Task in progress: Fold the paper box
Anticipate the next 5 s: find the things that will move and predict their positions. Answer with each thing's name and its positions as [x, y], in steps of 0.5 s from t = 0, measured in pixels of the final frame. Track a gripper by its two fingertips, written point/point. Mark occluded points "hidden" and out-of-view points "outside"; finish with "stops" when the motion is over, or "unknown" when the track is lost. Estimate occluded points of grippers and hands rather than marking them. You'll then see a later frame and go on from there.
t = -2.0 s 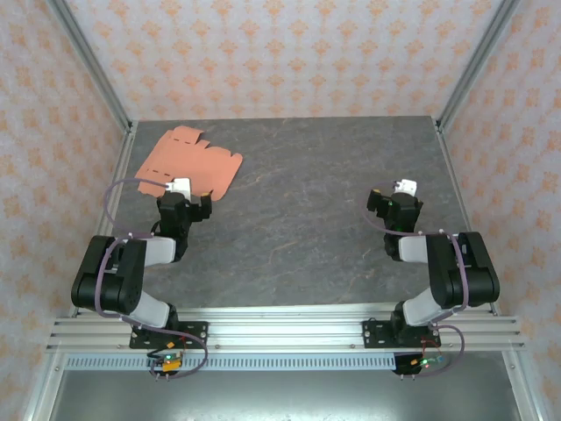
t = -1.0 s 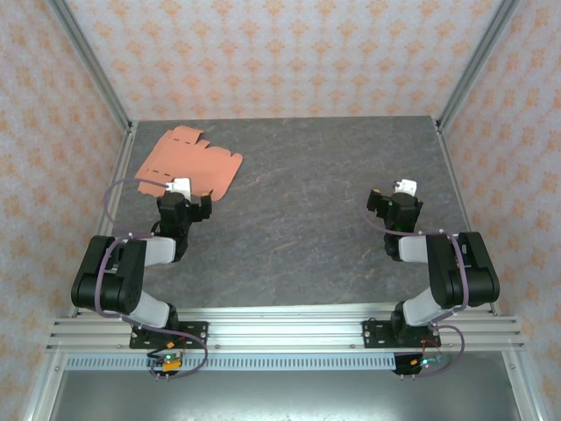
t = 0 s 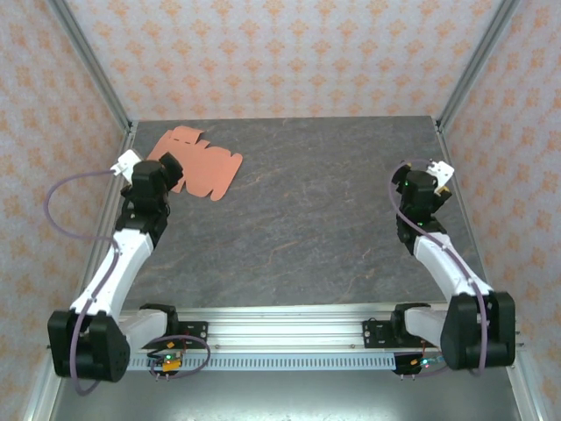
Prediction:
salmon-pink paper box: [188, 165] [188, 165] [214, 168] [276, 201] [295, 213] [299, 214] [295, 213] [289, 213] [288, 213] [282, 213] [278, 212]
robot's left gripper: [138, 181]/[164, 160] [182, 165]/[207, 150] [222, 183]/[248, 174] [297, 217]/[323, 210] [256, 177]/[282, 165] [249, 220]/[276, 211] [248, 224]/[275, 217] [218, 220]/[247, 213] [218, 215]/[247, 209] stops
robot's right gripper: [410, 166]/[438, 185] [409, 179]/[432, 202] [400, 186]/[422, 208] [396, 187]/[416, 210] [366, 192]/[386, 210] [339, 209]/[355, 223] [333, 206]/[348, 219] [329, 204]/[343, 217] [330, 203]/[345, 214] [323, 202]/[336, 212] [319, 200]/[329, 210]

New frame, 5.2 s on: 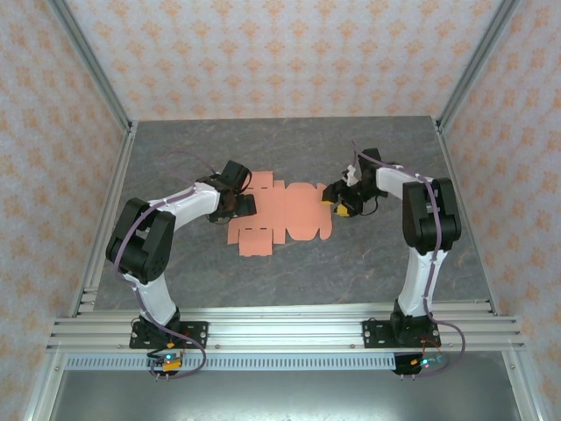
salmon-pink paper box: [278, 212] [275, 212] [271, 212] [268, 211] [266, 211] [265, 209] [265, 207] [268, 189] [275, 148] [282, 144] [287, 173]
robot's left gripper: [222, 214]/[248, 210] [225, 214]/[250, 210] [226, 214]/[250, 210] [222, 213]/[246, 208] [222, 211]/[246, 206] [222, 211]/[246, 206] [221, 204]/[245, 196] [195, 175]/[223, 162] [172, 172]/[202, 154] [185, 198]/[208, 175] [212, 204]/[233, 188]
robot's right gripper: [322, 203]/[334, 211] [318, 200]/[330, 208] [309, 199]/[320, 208] [308, 196]/[319, 206] [306, 198]/[315, 208] [309, 200]/[312, 204] [311, 198]/[312, 199] [312, 187]/[312, 187] [309, 161]/[310, 161] [299, 220]/[302, 209] [316, 183]/[333, 174]

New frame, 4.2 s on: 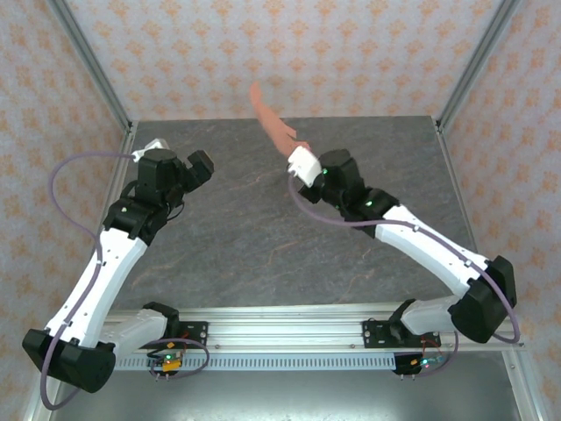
salmon-pink paper box: [279, 127] [284, 156] [290, 185] [293, 202] [295, 206] [302, 208] [303, 210] [303, 213] [303, 214] [303, 212] [302, 218]
robot's left gripper: [173, 178]/[202, 159] [191, 204]/[214, 183] [228, 202]/[248, 192] [242, 192]/[251, 189] [249, 192]/[249, 192] [260, 188]/[260, 188] [259, 191]/[259, 191] [258, 194]/[258, 194] stops
robot's right gripper: [302, 168]/[302, 167] [293, 242]/[300, 223] [325, 171]/[344, 168] [319, 184]/[336, 184] [281, 203]/[300, 202] [269, 212]/[290, 210] [280, 206]/[298, 205] [285, 204]/[302, 206] [288, 162]/[300, 185] [287, 158]/[293, 182] [293, 171]/[295, 181]

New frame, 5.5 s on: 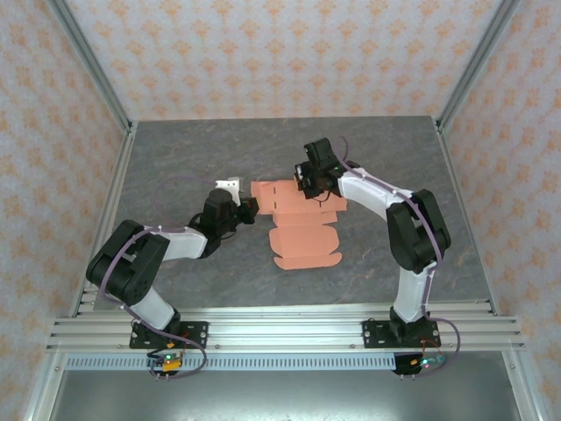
salmon-pink paper box: [302, 220] [311, 218] [311, 212] [309, 207] [307, 204] [305, 201] [304, 201] [303, 202] [305, 204] [307, 205] [304, 212]
robot's left gripper: [256, 200]/[256, 200] [248, 199]/[259, 199] [245, 193]/[258, 192] [259, 193]/[271, 194] [267, 197]/[280, 200] [261, 208]/[275, 212] [247, 217]/[263, 222] [254, 214]/[268, 220] [265, 206]/[276, 211] [273, 210]/[283, 215] [274, 209]/[283, 212]
robot's right gripper: [297, 180]/[298, 181] [295, 180]/[295, 180] [290, 176]/[290, 176] [291, 179]/[291, 179] [294, 181]/[294, 181] [295, 186]/[295, 186] [295, 185]/[295, 185] [295, 184]/[295, 184] [296, 187]/[296, 187] [295, 189]/[295, 189] [300, 196]/[300, 196]

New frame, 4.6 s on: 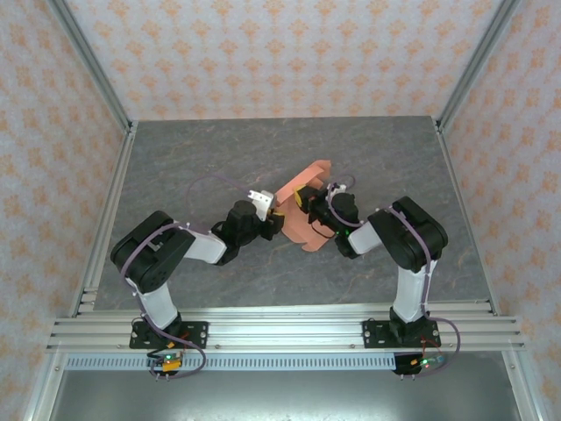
salmon-pink paper box: [308, 205] [303, 213] [298, 222] [295, 229] [298, 234] [298, 238] [299, 237] [299, 235] stops
robot's left gripper: [273, 210]/[283, 215] [274, 208]/[283, 210] [276, 205]/[277, 205] [276, 204]/[277, 205] [284, 209]/[285, 210] [283, 210]/[287, 213] [279, 206]/[284, 209] [284, 206]/[285, 207] [282, 209]/[286, 211] [282, 210]/[283, 210] [276, 210]/[277, 211]
robot's right gripper: [295, 189]/[295, 190] [299, 197]/[299, 197] [294, 198]/[293, 205] [323, 198]/[326, 209] [312, 186]/[328, 189] [301, 208]/[312, 208] [302, 206]/[311, 206] [299, 206]/[308, 207] [298, 209]/[305, 210] [298, 208]/[305, 210] [308, 203]/[322, 204]

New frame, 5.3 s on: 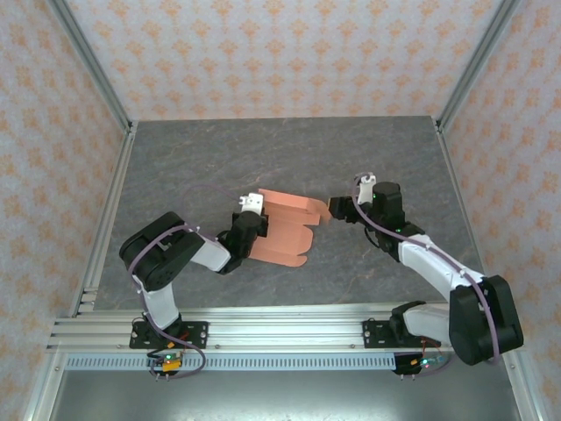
salmon-pink paper box: [284, 225] [277, 221] [278, 222] [276, 221] [272, 219] [274, 215] [276, 215] [280, 212] stops
robot's right gripper: [331, 199]/[347, 198] [327, 209]/[339, 197] [315, 216]/[321, 204] [308, 215]/[314, 203] [302, 209]/[308, 200] [290, 206]/[299, 197] [293, 191]/[304, 186] [299, 183]/[306, 182] [290, 180]/[304, 177] [290, 173]/[297, 171] [295, 173]/[300, 173]

